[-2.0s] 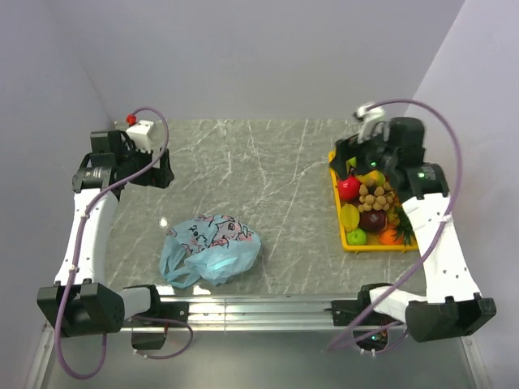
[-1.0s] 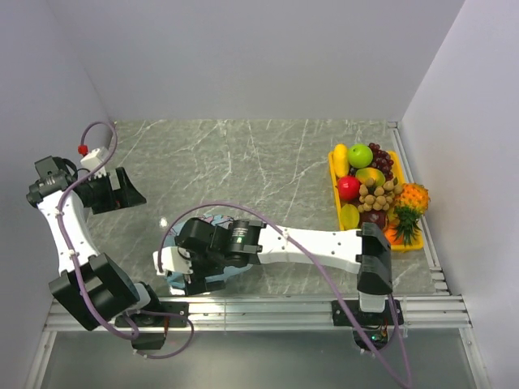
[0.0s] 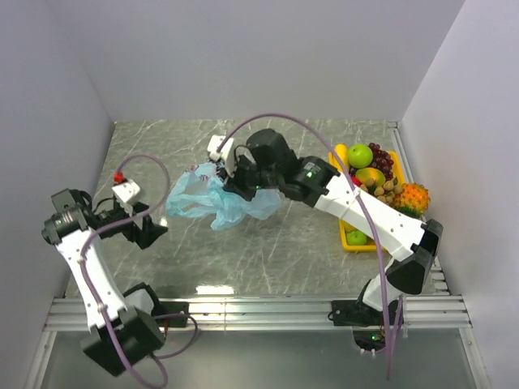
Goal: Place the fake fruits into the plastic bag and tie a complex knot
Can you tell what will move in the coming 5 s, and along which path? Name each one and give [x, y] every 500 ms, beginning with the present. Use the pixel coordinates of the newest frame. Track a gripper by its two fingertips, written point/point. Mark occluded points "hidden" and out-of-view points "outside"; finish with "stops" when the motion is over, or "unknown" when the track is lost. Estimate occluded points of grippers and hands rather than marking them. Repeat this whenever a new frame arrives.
light blue plastic bag: [221, 196] [227, 210] [237, 202] [253, 207] [239, 207] [244, 193] [250, 181] [248, 168] stops
robot's left gripper: [149, 207]/[167, 227] [180, 200]/[190, 228] [191, 228]/[191, 228] [187, 243]/[188, 244] [183, 189]/[183, 189] [166, 165]/[181, 161] [155, 166]/[175, 160] [189, 190]/[206, 183] [198, 169]/[214, 162] [203, 178]/[219, 171] [208, 191]/[208, 191]
robot's right gripper: [224, 188]/[224, 188] [225, 192]/[225, 192] [241, 174]/[241, 174] [259, 166]/[259, 166] [253, 181]/[253, 181] [256, 155]/[269, 157] [295, 159]/[313, 159] [293, 172]/[312, 175] [287, 156]/[306, 160] [284, 149]/[301, 154] [292, 162]/[292, 162]

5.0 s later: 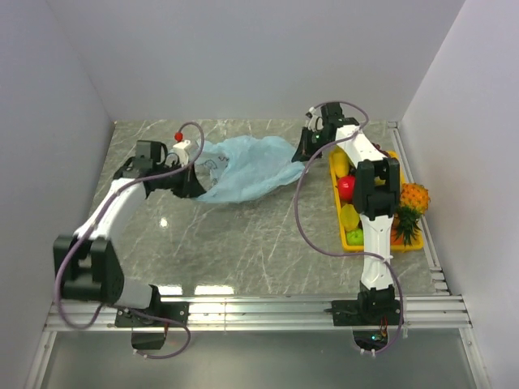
light blue plastic bag: [247, 169] [235, 186] [229, 182] [231, 177] [233, 172] [237, 163] [218, 182] [217, 183] [217, 182] [217, 180] [212, 181]
robot's left gripper: [206, 193]/[206, 193] [206, 225]/[212, 244] [179, 167]/[201, 180] [168, 177]/[189, 192] [164, 192]/[172, 198] [170, 218]/[180, 229] [188, 184]/[202, 209] [195, 179]/[204, 203] [198, 175]/[216, 190] [164, 187]/[188, 197] [154, 228]/[166, 234]
robot's right gripper: [293, 161]/[293, 161] [279, 154]/[282, 155] [280, 134]/[300, 131] [265, 181]/[284, 184] [267, 178]/[267, 178] [284, 138]/[284, 138] [260, 165]/[275, 160] [258, 201]/[272, 193] [248, 223]/[263, 204] [234, 231]/[250, 214] [256, 220]/[256, 220]

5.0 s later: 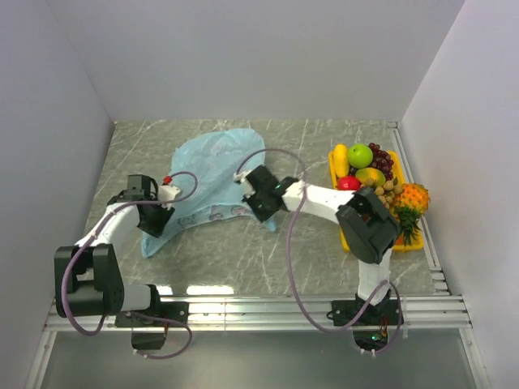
light blue plastic bag: [212, 181] [219, 162] [217, 175] [219, 178] [223, 185] [229, 205] [230, 205] [226, 196] [216, 193] [223, 194] [227, 197]
robot's left gripper: [153, 228]/[162, 233] [166, 234]/[167, 236] [175, 182]/[193, 206] [197, 173]/[213, 196] [215, 192]/[215, 192] [229, 209]/[229, 209] [230, 200]/[230, 200] [231, 195]/[231, 195] [224, 187]/[224, 187] [226, 188]/[226, 188] [231, 192]/[231, 192]
robot's right gripper: [259, 217]/[259, 217] [268, 171]/[268, 171] [257, 183]/[257, 183] [257, 190]/[257, 190] [269, 172]/[269, 172] [250, 147]/[261, 137] [266, 167]/[275, 149] [257, 247]/[257, 247] [267, 241]/[270, 217] [267, 188]/[283, 169] [247, 172]/[250, 170]

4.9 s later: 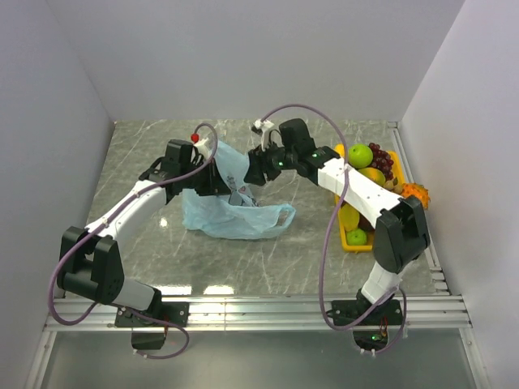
tan longan bunch: [379, 196] [379, 196] [379, 196] [379, 196] [379, 196] [379, 196] [378, 197] [378, 197] [378, 193] [373, 177] [344, 155]
robot's left gripper: [230, 191]/[230, 191] [222, 201]/[222, 201] [226, 193]/[226, 193] stops
robot's right gripper: [244, 180]/[254, 171] [272, 146]/[272, 146] [271, 155]/[286, 140] [362, 150]/[383, 143] [386, 178]/[403, 171] [380, 190]/[397, 187] [370, 194]/[387, 191] [371, 197]/[381, 195] [376, 194]/[381, 193] [380, 174]/[385, 173] [353, 148]/[357, 146]

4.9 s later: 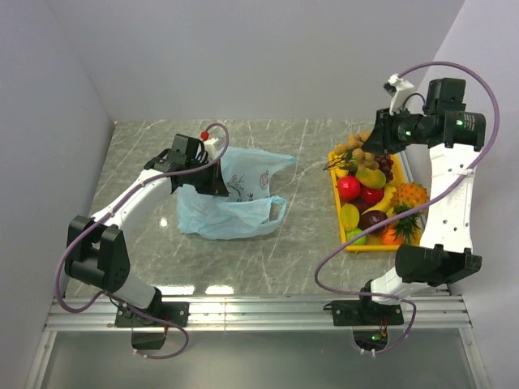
light blue plastic bag: [230, 194] [241, 194] stops
tan longan bunch: [354, 152] [280, 169] [265, 195] [261, 207] stops
large green apple: [360, 156] hidden [360, 156] [360, 156] [360, 156] [360, 156] [358, 155] [340, 142] [265, 170] [262, 185] [265, 193]
yellow-green mango: [371, 177] hidden [371, 177] [371, 177] [371, 177] [371, 178] [371, 183] [371, 193] [371, 193] hidden [371, 193]
robot's left gripper: [228, 194]/[228, 194] [234, 191]/[234, 191] [236, 187]/[236, 187] [232, 184]/[232, 184] [232, 184]/[232, 184] [232, 186]/[232, 186] [232, 186]/[232, 186] [233, 186]/[233, 186] [235, 183]/[235, 183] [236, 182]/[236, 182] [232, 179]/[232, 179]
robot's right gripper: [362, 147]/[366, 146] [286, 162]/[289, 160] [249, 188]/[261, 177] [330, 132]/[354, 123] [355, 152]/[377, 137] [351, 164]/[369, 149] [352, 165]/[368, 152] [334, 146]/[350, 132] [262, 180]/[269, 161] [239, 184]/[252, 167] [268, 172]/[281, 153]

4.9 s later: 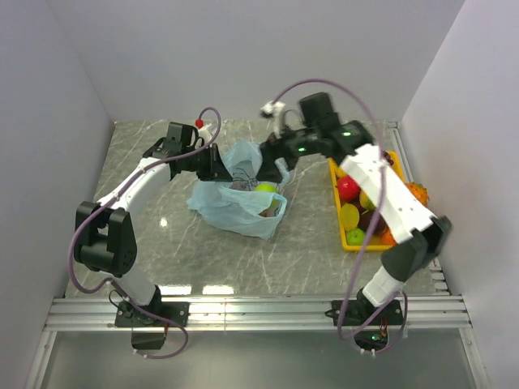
yellow-green mango: [371, 193] [371, 193] [371, 193] [373, 194] [371, 181] [293, 167] [251, 177] [247, 180] [243, 178] stops
robot's right gripper: [257, 177]/[269, 158] [348, 169]/[371, 160] [366, 185]/[389, 182] [362, 191]/[383, 190] [365, 180]/[382, 180] [288, 164]/[299, 149] [247, 194]/[256, 179] [239, 175]/[258, 158] [260, 184]/[273, 161] [338, 185]/[362, 181] [341, 188]/[364, 190]

